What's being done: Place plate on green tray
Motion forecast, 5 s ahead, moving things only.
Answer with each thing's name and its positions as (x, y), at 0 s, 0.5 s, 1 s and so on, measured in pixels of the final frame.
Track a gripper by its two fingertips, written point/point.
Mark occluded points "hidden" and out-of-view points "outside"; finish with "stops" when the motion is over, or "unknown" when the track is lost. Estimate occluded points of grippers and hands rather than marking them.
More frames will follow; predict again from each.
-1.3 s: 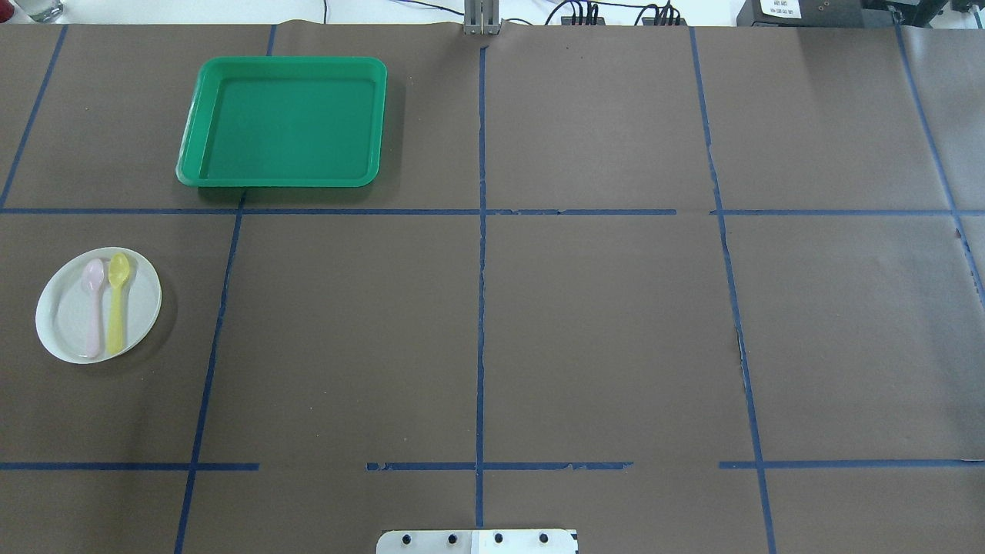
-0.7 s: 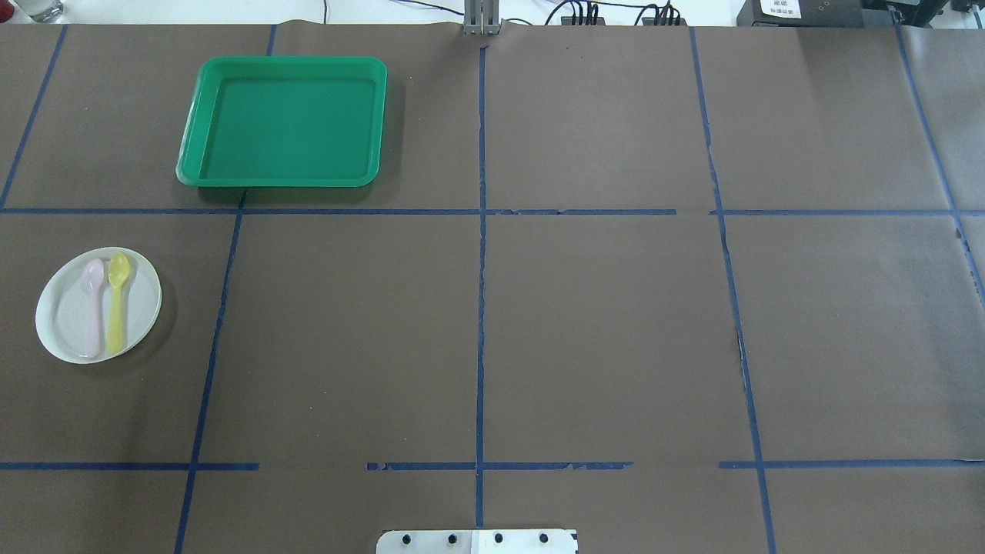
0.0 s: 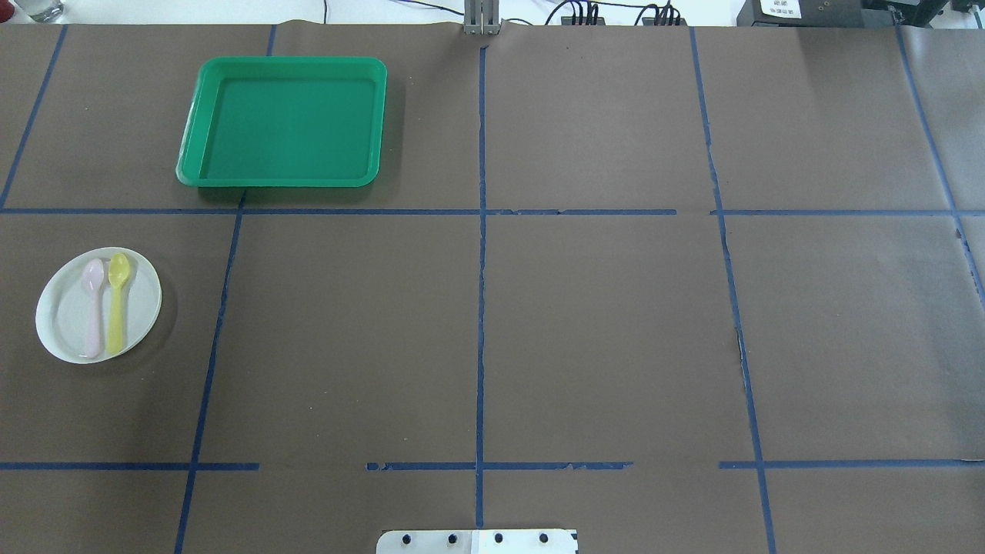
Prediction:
white plate with two spoons: (98, 305) (98, 305) (98, 305) (98, 305) (102, 306) (98, 305) (83, 304) (150, 215) (191, 170) (241, 134) (273, 114)
robot's left gripper: outside outside (5, 290)/(56, 286) (31, 302)/(74, 300) (53, 303)/(62, 303) (49, 315)/(51, 315) (29, 304)/(30, 304) (94, 223)/(95, 223) (169, 160)/(171, 160) (213, 142)/(214, 141) (230, 144)/(231, 143)

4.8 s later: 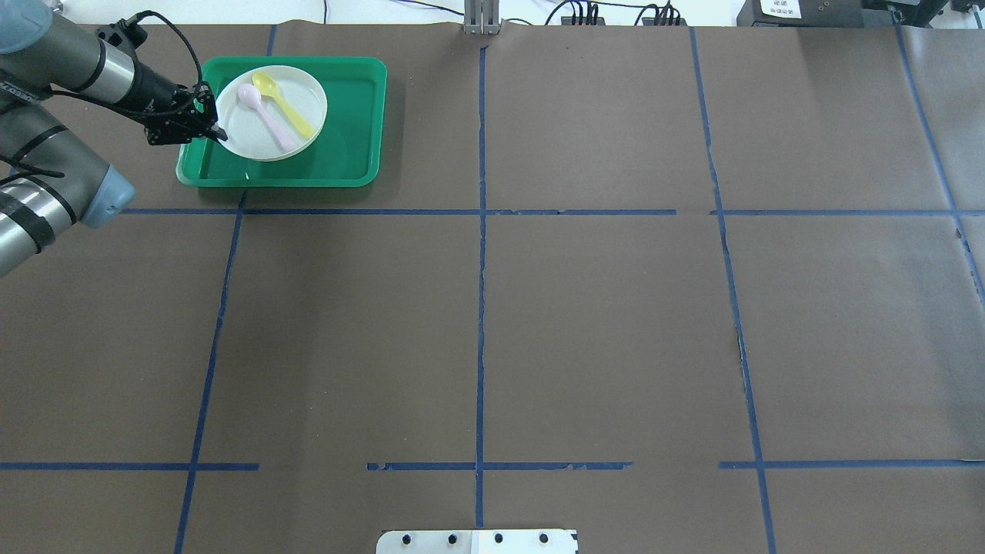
white plate with two spoons: (271, 112) (277, 117) (286, 129) stops
robot's left gripper: (225, 142)/(226, 141) (234, 147)/(235, 147) (218, 158)/(245, 138) (196, 152)/(238, 127) (130, 115)/(186, 102) (3, 112)/(65, 123) outside outside outside outside outside

